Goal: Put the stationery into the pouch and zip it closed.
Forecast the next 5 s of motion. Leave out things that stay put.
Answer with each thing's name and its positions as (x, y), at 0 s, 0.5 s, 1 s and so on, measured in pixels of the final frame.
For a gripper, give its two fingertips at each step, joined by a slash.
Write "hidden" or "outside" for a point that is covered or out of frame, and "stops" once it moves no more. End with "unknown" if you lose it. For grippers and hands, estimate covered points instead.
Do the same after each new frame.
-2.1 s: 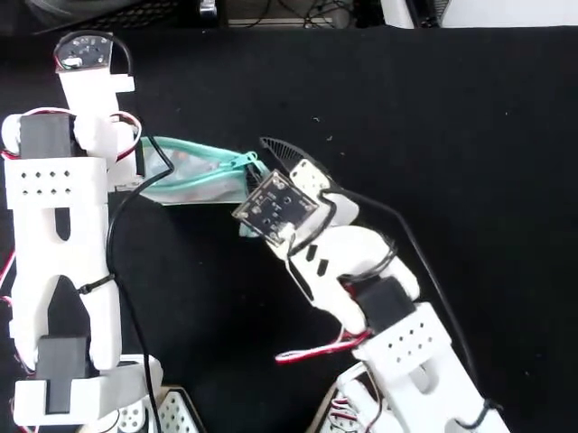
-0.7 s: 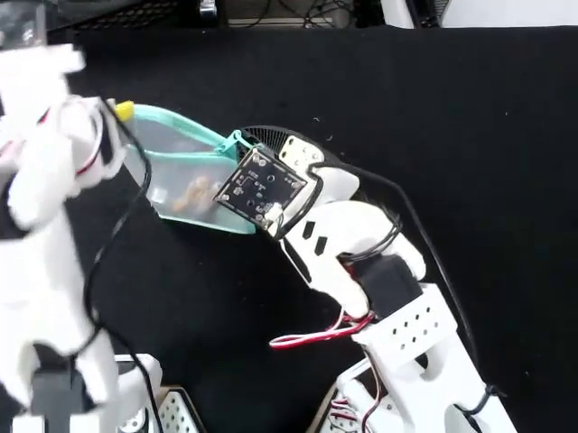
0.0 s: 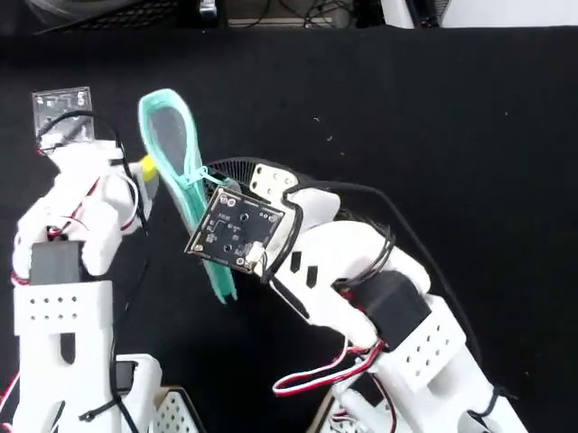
translucent teal zipper pouch: (185, 191) (186, 190) (186, 186) (193, 183) (195, 182) (185, 184) (182, 184) (187, 180) (197, 167) (204, 167) (223, 189)
left gripper: (113, 149)/(152, 156) (112, 173)/(168, 177) (126, 213)/(193, 224) (129, 184)/(189, 196) (141, 171)/(192, 190) (159, 176)/(179, 184) (162, 180)/(174, 184) (161, 187)/(172, 191) (156, 199)/(163, 201) (156, 205)/(161, 206) (141, 205)/(171, 208)
right gripper: (204, 172)/(208, 165) (200, 169)/(204, 162) (196, 166)/(200, 159) (198, 170)/(202, 162) (199, 170)/(202, 162) (195, 169)/(199, 162) (195, 155)/(199, 148) (208, 124)/(212, 116) (223, 86)/(227, 80) (234, 73)/(239, 67) (227, 94)/(234, 86)

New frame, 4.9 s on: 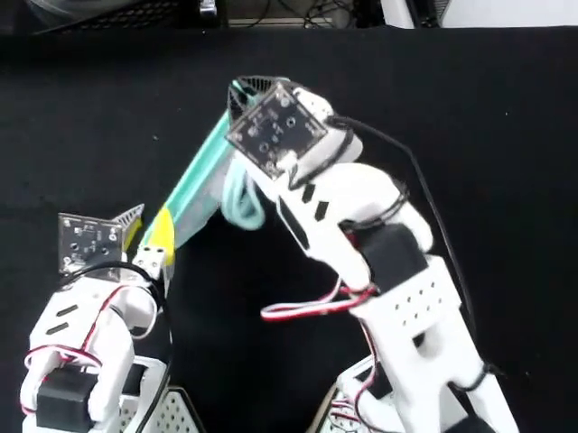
translucent teal zipper pouch: (204, 175) (298, 247) (296, 247) (295, 245) (294, 243) (291, 233) stops
left gripper: (144, 204)/(166, 207) (133, 209)/(192, 216) (122, 204)/(180, 206) stops
right gripper: (230, 86)/(238, 78) (212, 125)/(219, 117) (352, 187)/(361, 183) (358, 203)/(368, 200) (363, 219)/(375, 216) (359, 212)/(376, 209) (365, 226)/(386, 223) (376, 237)/(398, 234) (381, 226)/(402, 221) (382, 224)/(399, 220) (381, 226)/(394, 223)

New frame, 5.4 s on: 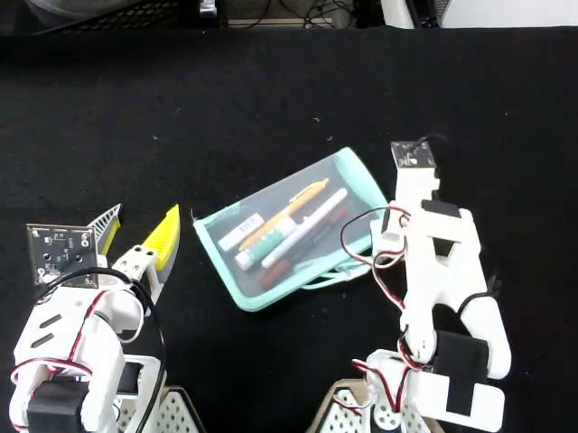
translucent teal zipper pouch: (289, 228) (287, 225) (285, 222) (261, 211) (232, 197) (217, 201) (212, 217) (206, 233) (199, 232) (193, 232) (193, 231)
left gripper: (121, 204)/(178, 204) (121, 204)/(178, 204) (121, 204)/(178, 204) (134, 206)/(190, 208) (151, 208)/(206, 214) (152, 200)/(208, 207) (144, 187)/(201, 191) (136, 174)/(194, 175) (126, 232)/(194, 249) (138, 256)/(208, 282) (160, 245)/(195, 259)
right gripper: (381, 227)/(391, 226) (380, 218)/(389, 216) (379, 208)/(388, 207) (328, 189)/(335, 185) (263, 166)/(268, 160) (230, 172)/(234, 165) (216, 197)/(220, 190) (203, 221)/(206, 214) (193, 220)/(196, 213) (186, 215)/(189, 208) (193, 219)/(196, 212)

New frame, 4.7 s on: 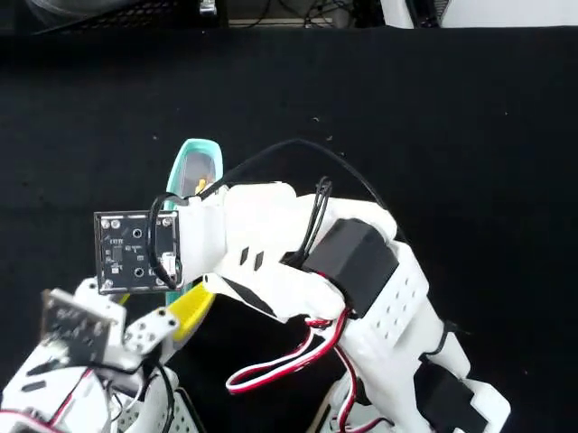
left gripper: (149, 253)/(216, 279) (168, 240)/(182, 246) (169, 238)/(184, 244) (168, 238)/(183, 244) (168, 238)/(183, 244) (166, 237)/(182, 242) stops
right gripper: (184, 214)/(187, 207) (200, 223)/(202, 216) (226, 215)/(233, 194) (200, 226)/(210, 199) (188, 221)/(199, 195) (183, 213)/(194, 189) (183, 206)/(193, 185) (183, 200)/(192, 183) (183, 194)/(190, 181) (185, 189)/(190, 178) (187, 185)/(191, 174)

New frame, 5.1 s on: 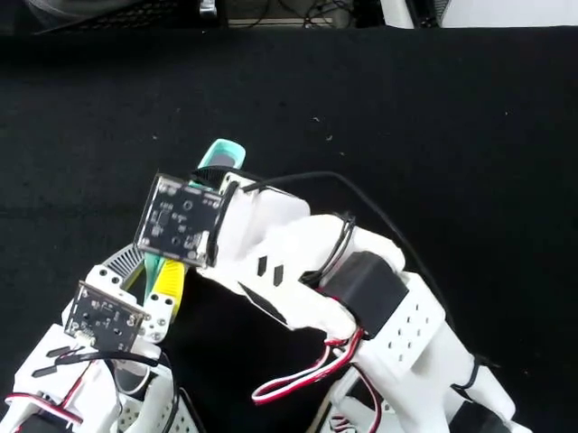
translucent teal zipper pouch: (191, 223) (193, 222) (195, 222) (200, 214) (203, 208) (196, 203) (196, 203) (199, 204) (203, 205) (207, 199) (210, 197)
left gripper: (163, 235)/(179, 240) (167, 234)/(181, 239) (170, 233)/(183, 237) (177, 229)/(188, 234) (176, 226)/(192, 234) (161, 222)/(196, 232) (170, 220)/(194, 227) (175, 223)/(191, 228) (181, 221)/(191, 226) (184, 218)/(193, 224) (182, 224)/(192, 230)
right gripper: (187, 184)/(191, 173) (192, 187)/(196, 178) (197, 189)/(201, 182) (217, 177)/(222, 170) (221, 174)/(225, 167) (216, 175)/(220, 168) (214, 174)/(219, 167) (213, 175)/(218, 168) (218, 166)/(223, 159) (225, 150)/(230, 143) (245, 129)/(249, 123)

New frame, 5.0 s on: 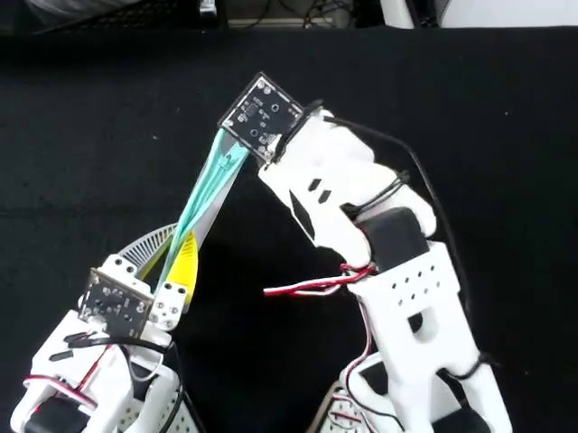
translucent teal zipper pouch: (210, 197) (210, 198) (214, 198) (189, 206) (83, 171) (163, 221) (199, 209) (226, 194) (220, 188) (214, 183) (211, 180)
left gripper: (182, 224)/(192, 230) (182, 222)/(192, 228) (184, 223)/(193, 229) (159, 216)/(171, 221) (75, 172)/(89, 174) (224, 170)/(235, 173) (265, 183)/(278, 189) (212, 147)/(257, 163) (167, 181)/(199, 191) (122, 215)/(141, 219) (108, 245)/(120, 246)
right gripper: (245, 129)/(249, 123) (257, 110)/(262, 105) (277, 113)/(282, 107) (250, 133)/(269, 113) (340, 175)/(362, 165) (384, 229)/(407, 223) (384, 241)/(404, 236) (377, 246)/(395, 242) (385, 245)/(401, 242) (393, 244)/(408, 243) (390, 250)/(403, 249)

